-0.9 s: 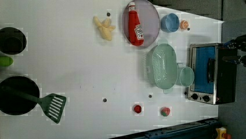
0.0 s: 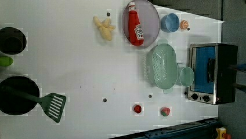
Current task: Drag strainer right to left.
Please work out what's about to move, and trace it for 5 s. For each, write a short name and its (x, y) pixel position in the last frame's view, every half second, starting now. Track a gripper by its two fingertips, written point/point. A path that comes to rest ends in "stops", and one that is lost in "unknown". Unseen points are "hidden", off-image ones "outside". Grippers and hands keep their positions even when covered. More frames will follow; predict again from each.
green oval strainer: (162, 66) (162, 66) (165, 61) (160, 59) (156, 57) (152, 58) (150, 55) (144, 55) (136, 57) (128, 57) (118, 54)
black robot gripper: (229, 67)/(233, 85) (163, 77)/(171, 92) (157, 67)/(158, 82) (147, 66)/(149, 81) (142, 66)/(144, 81) (138, 68)/(141, 84) (133, 68)/(135, 84) (125, 67)/(126, 84) (117, 66)/(117, 85) (109, 66)/(108, 85) (98, 66)/(98, 85)

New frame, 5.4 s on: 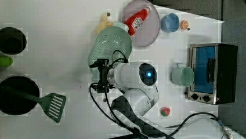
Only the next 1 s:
green oval strainer: (110, 52) (104, 52) (99, 52)
black robot gripper: (90, 66)/(91, 86) (86, 70)/(88, 90) (83, 72)/(86, 93)

